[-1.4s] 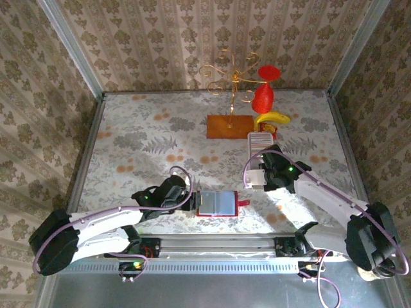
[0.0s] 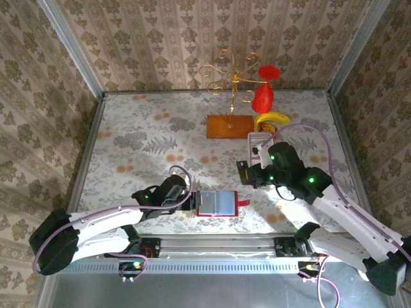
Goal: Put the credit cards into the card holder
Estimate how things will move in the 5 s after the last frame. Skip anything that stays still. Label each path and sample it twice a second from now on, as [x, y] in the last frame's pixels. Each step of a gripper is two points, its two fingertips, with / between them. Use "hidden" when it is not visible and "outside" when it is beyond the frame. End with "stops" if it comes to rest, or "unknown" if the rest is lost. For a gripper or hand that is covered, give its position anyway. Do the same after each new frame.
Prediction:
black credit card: [243, 173] [249, 176] [254, 180] [258, 183] [259, 183] [260, 184] [260, 184] hidden hidden hidden hidden
robot's left gripper: [191, 198]/[200, 199] [194, 202]/[203, 202] [196, 201]/[203, 201] [196, 200]/[204, 200] [197, 201]/[205, 202] [201, 202]/[208, 202] stops
robot's right gripper: [247, 171]/[247, 171] [227, 194]/[227, 194] [235, 179]/[235, 179] [266, 182]/[266, 182] [264, 182]/[264, 182] [263, 179]/[263, 179] [265, 182]/[265, 165] [264, 180]/[263, 166] [265, 177]/[265, 172] stops

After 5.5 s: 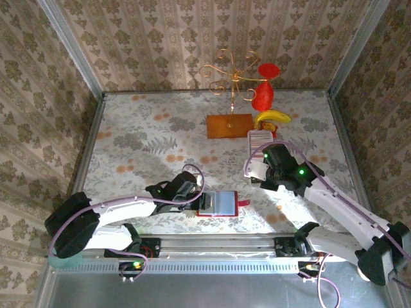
black credit card: [257, 180] [243, 171] [236, 182] [236, 185] [234, 191] [229, 194] [221, 197] [219, 198] [221, 196] [250, 185] [259, 182]
robot's right gripper: [260, 174]/[260, 174] [246, 173]/[246, 173] [238, 185]/[238, 185] [238, 187]/[238, 187] [237, 193]/[237, 193] [231, 197]/[231, 197] [223, 198]/[223, 198] [221, 199]/[221, 199] [223, 200]/[223, 200] [243, 176]/[243, 176] [264, 177]/[264, 177]

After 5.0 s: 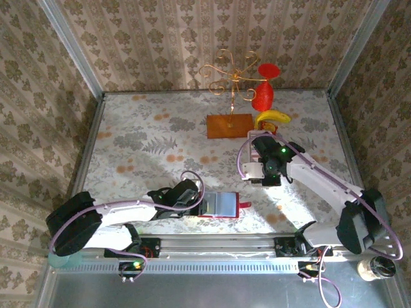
robot's right gripper: [264, 177]/[264, 177] [265, 177]/[265, 177] [266, 178]/[265, 171] [264, 177]/[264, 163] [264, 175]/[263, 159] [263, 174]/[262, 158] [262, 170]/[261, 156] [261, 177]/[261, 153] [260, 178]/[260, 155] [260, 171]/[260, 149] [260, 173]/[259, 154]

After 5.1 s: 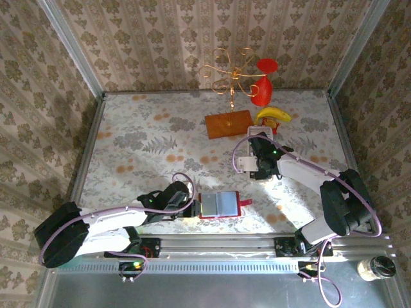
black credit card: [260, 175] [259, 175] [259, 175] [259, 176] [258, 176] [255, 172] [240, 188] [231, 197] [226, 197] [223, 198] [221, 199]
robot's right gripper: [260, 173]/[259, 157] [260, 170]/[260, 162] [260, 168]/[260, 165] [261, 167]/[261, 165] [263, 171]/[263, 171] [258, 163]/[258, 163] [247, 191]/[247, 191] [236, 194]/[236, 194] [230, 198]/[230, 198] [227, 197]/[227, 197] [226, 198]/[226, 198]

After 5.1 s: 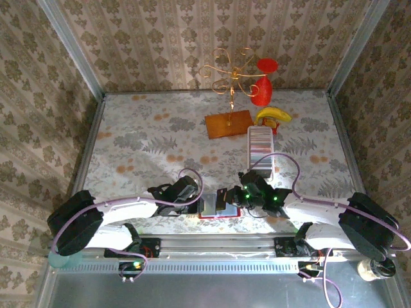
black credit card: [221, 199] [220, 201] [221, 202] [220, 203] [220, 204] [218, 205] [216, 205] [213, 205] [209, 205] [206, 207] [207, 208]
robot's right gripper: [226, 198]/[226, 198] [225, 200]/[225, 200] [227, 201]/[227, 201] [225, 201]/[225, 201] [225, 204]/[225, 204] [222, 204]/[222, 204] [222, 205]/[222, 205] [220, 205]/[220, 205] [214, 205]/[216, 205] [212, 207]/[214, 207] [210, 207]/[215, 208]

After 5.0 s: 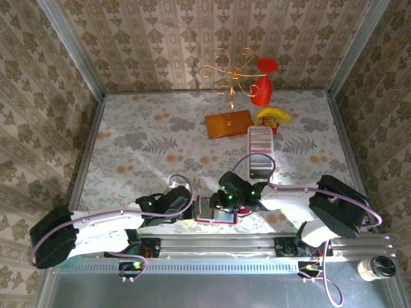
robot's left gripper: [192, 208]/[198, 208] [190, 210]/[198, 210] [193, 210]/[199, 210] [195, 210]/[200, 210] [194, 210]/[198, 210] [193, 211]/[196, 211] [187, 208]/[190, 208] [175, 206]/[182, 206] [180, 204]/[191, 204] [186, 204]/[197, 205] [188, 204]/[199, 204]
robot's right gripper: [211, 206]/[217, 208] [220, 207]/[228, 209] [220, 210]/[230, 212] [213, 208]/[225, 211] [208, 206]/[219, 209] [198, 203]/[208, 206] [188, 200]/[197, 203] [176, 191]/[185, 193] [222, 172]/[230, 155] [266, 171]/[266, 154] [263, 170]/[260, 149]

